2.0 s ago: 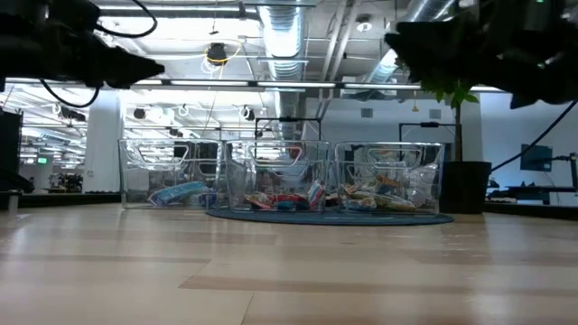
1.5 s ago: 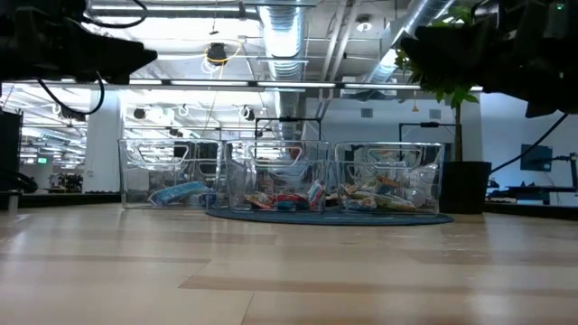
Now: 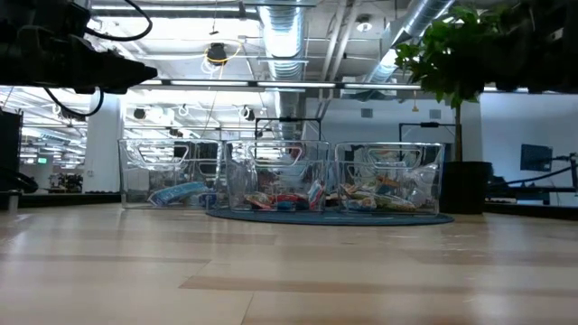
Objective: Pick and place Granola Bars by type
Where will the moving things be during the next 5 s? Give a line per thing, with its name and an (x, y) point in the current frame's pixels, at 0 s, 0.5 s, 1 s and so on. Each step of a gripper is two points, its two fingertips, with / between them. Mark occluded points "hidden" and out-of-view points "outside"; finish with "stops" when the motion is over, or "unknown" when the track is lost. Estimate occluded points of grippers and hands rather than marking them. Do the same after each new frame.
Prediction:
robot's right gripper: (448, 49)/(434, 60) (442, 80)/(435, 88) (455, 73)/(447, 83) (460, 72)/(450, 84) (459, 75)/(449, 89) (473, 69)/(459, 81) (471, 66)/(458, 80) (490, 60)/(470, 78) (468, 77)/(455, 90) (476, 75)/(459, 86) (470, 78)/(455, 90)

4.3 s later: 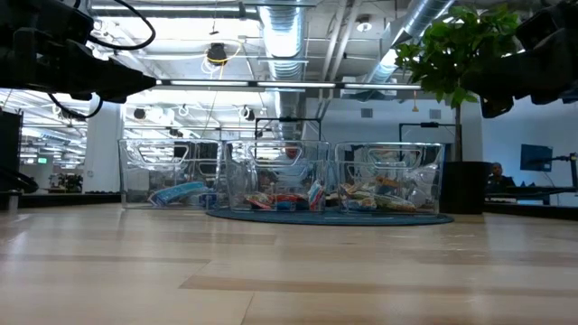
robot's left gripper: (155, 83)/(143, 79) (156, 83)/(144, 78) (156, 77)/(143, 73) (145, 72)/(123, 68) (153, 83)/(137, 82) stops
robot's right gripper: (481, 72)/(463, 84) (470, 78)/(455, 89) stops

